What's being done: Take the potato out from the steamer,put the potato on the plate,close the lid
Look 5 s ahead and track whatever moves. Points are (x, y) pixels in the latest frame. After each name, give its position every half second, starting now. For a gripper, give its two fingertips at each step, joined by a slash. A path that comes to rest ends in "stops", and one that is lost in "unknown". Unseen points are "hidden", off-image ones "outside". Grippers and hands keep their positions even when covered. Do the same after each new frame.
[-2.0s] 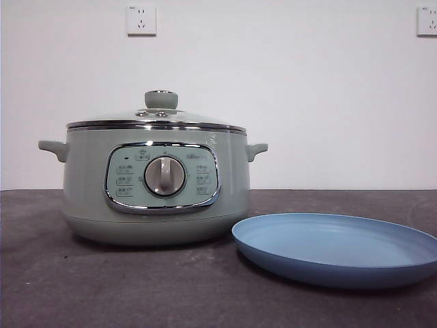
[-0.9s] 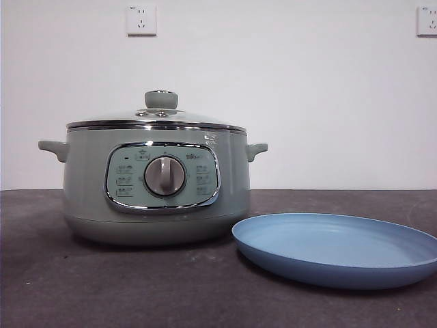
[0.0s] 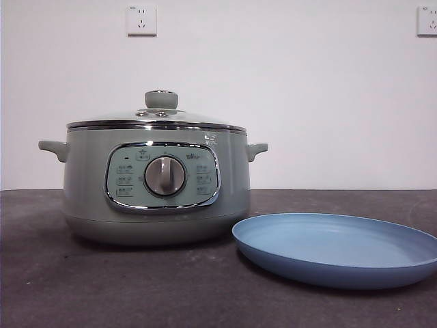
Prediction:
glass lid with knob: (157, 118) (157, 118) (157, 118) (157, 118) (157, 118) (157, 118) (157, 116) (155, 97) (108, 31) hidden hidden
left gripper: outside outside (107, 45)/(147, 13) (141, 92)/(182, 74) (147, 110)/(190, 99) (152, 106)/(180, 103) (152, 103)/(179, 100) (149, 78)/(178, 75) outside outside outside
right gripper: outside outside outside outside outside outside outside outside (321, 0)/(346, 11) (222, 0)/(263, 46) (128, 88)/(190, 117)

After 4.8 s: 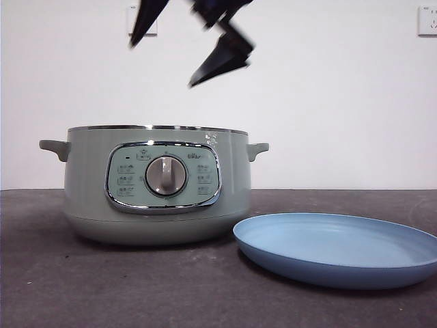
glass lid with knob: hidden hidden hidden hidden hidden hidden (87, 5) (123, 57) (152, 100) (157, 113) (158, 118)
orange-brown potato: hidden hidden hidden (255, 27) (337, 152) (333, 207) (333, 229) stops
left gripper: outside outside outside outside outside outside outside (139, 64)/(167, 63) (148, 82)/(176, 80) (152, 98)/(180, 95) (153, 105)/(180, 102)
right gripper: (132, 46)/(190, 86) (123, 157)/(190, 167) (147, 159)/(183, 161) (228, 13)/(281, 9) (303, 142)/(352, 131) (300, 194)/(348, 188) (292, 172)/(351, 181) outside outside outside outside

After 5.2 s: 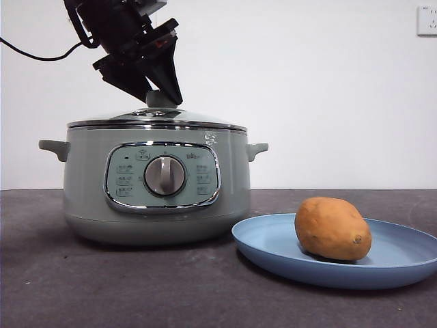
left gripper: (153, 106)/(180, 103) (150, 106)/(183, 101) (138, 55)/(176, 39) (102, 20)/(140, 0) outside outside outside outside outside outside outside
right gripper: outside outside outside (396, 0)/(411, 9) (406, 0)/(419, 14) outside outside outside outside outside outside

